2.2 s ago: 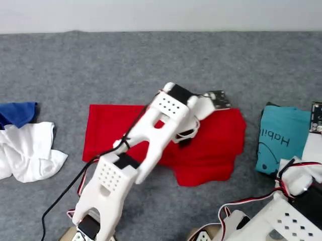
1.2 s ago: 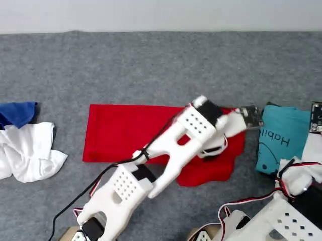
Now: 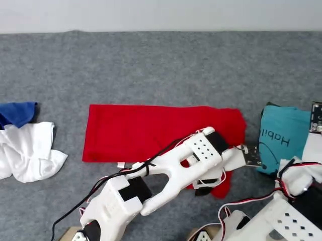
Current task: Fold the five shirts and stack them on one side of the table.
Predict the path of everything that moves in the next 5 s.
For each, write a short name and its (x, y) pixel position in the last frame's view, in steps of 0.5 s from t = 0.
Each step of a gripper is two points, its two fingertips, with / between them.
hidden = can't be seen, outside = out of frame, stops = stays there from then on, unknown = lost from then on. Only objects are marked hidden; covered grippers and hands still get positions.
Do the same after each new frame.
red shirt: (168, 139) (167, 138) (166, 136) (164, 134) stops
left gripper: (202, 194)/(196, 192) (200, 188)/(195, 187) (204, 171)/(200, 169) (193, 144)/(190, 142) (186, 142)/(182, 140) (191, 136)/(187, 133) (196, 146)/(191, 144) (192, 151)/(188, 149) (185, 150)/(181, 148) (178, 149)/(174, 147) (174, 151)/(170, 148)

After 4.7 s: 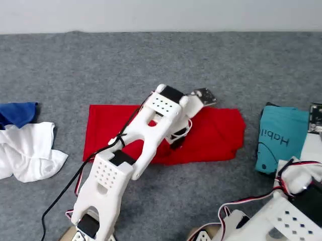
left gripper: (175, 148)/(171, 146) (174, 152)/(170, 150) (172, 156)/(169, 154) (180, 153)/(176, 151) (193, 146)/(189, 144) (204, 142)/(200, 140) (212, 145)/(208, 142) (186, 127)/(178, 124) (133, 116)/(117, 112) (101, 133)/(78, 130) (101, 139)/(86, 138)

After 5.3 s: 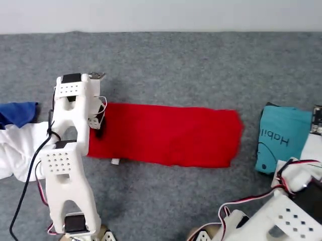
red shirt: (161, 134) (143, 130) (158, 132) (173, 135) (182, 138) (183, 141) stops
left gripper: (99, 137)/(94, 137) (81, 119)/(78, 119) (129, 125)/(126, 124) (177, 131)/(174, 129) (211, 134)/(207, 130) (208, 126)/(201, 120) (180, 133)/(175, 130) (169, 153)/(164, 151) (135, 138)/(131, 136) (85, 134)/(81, 134) (39, 146)/(35, 147)
right gripper: (303, 176)/(308, 178) (303, 176)/(308, 178) (303, 176)/(308, 178) (303, 176)/(308, 178) (303, 176)/(308, 178) (303, 176)/(308, 178) (303, 176)/(308, 178) (303, 177)/(307, 178) (279, 166)/(283, 167) (247, 146)/(252, 147) (220, 126)/(226, 126)

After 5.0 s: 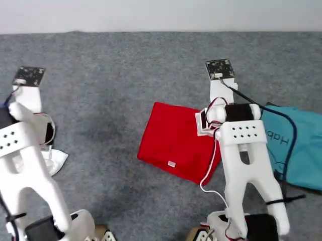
red shirt: (183, 142) (183, 142) (183, 142) (183, 142) (183, 142) (183, 142) (184, 138) (186, 135) stops
right gripper: (220, 126)/(226, 126) (230, 124)/(240, 125) (228, 122)/(242, 123) (225, 124)/(238, 125) (221, 127)/(234, 127) (215, 131)/(222, 131) (221, 121)/(226, 121) (228, 111)/(232, 111) (223, 109)/(228, 108) (204, 133)/(210, 131) (201, 145)/(206, 143)

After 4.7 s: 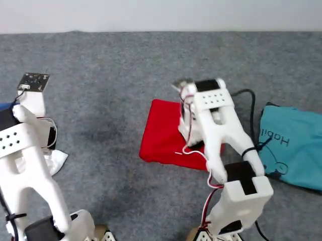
red shirt: (185, 135) (186, 137) (187, 137) (187, 135) (187, 135) (187, 135) (187, 135) (188, 135) (189, 135) (200, 126) (195, 116)
right gripper: (197, 147)/(202, 144) (204, 145)/(209, 142) (223, 122)/(228, 120) (220, 114)/(225, 112) (203, 125)/(209, 122) (201, 119)/(211, 117) (202, 126)/(214, 125) (202, 132)/(216, 133) (209, 136)/(216, 136) (227, 119)/(231, 117) (219, 105)/(223, 102)

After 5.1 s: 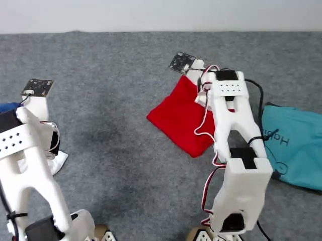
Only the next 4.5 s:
red shirt: (193, 114) (197, 113) (197, 113) (197, 112) (196, 111) (213, 113) (242, 116) (270, 119) (288, 128) (295, 140)
right gripper: (216, 102)/(220, 99) (219, 96)/(230, 95) (197, 102)/(214, 108) (194, 112)/(209, 120) (203, 115)/(211, 118) (225, 116)/(229, 117) (255, 116)/(259, 117) (285, 116)/(289, 117) (308, 121)/(312, 121) (316, 128)/(320, 129)

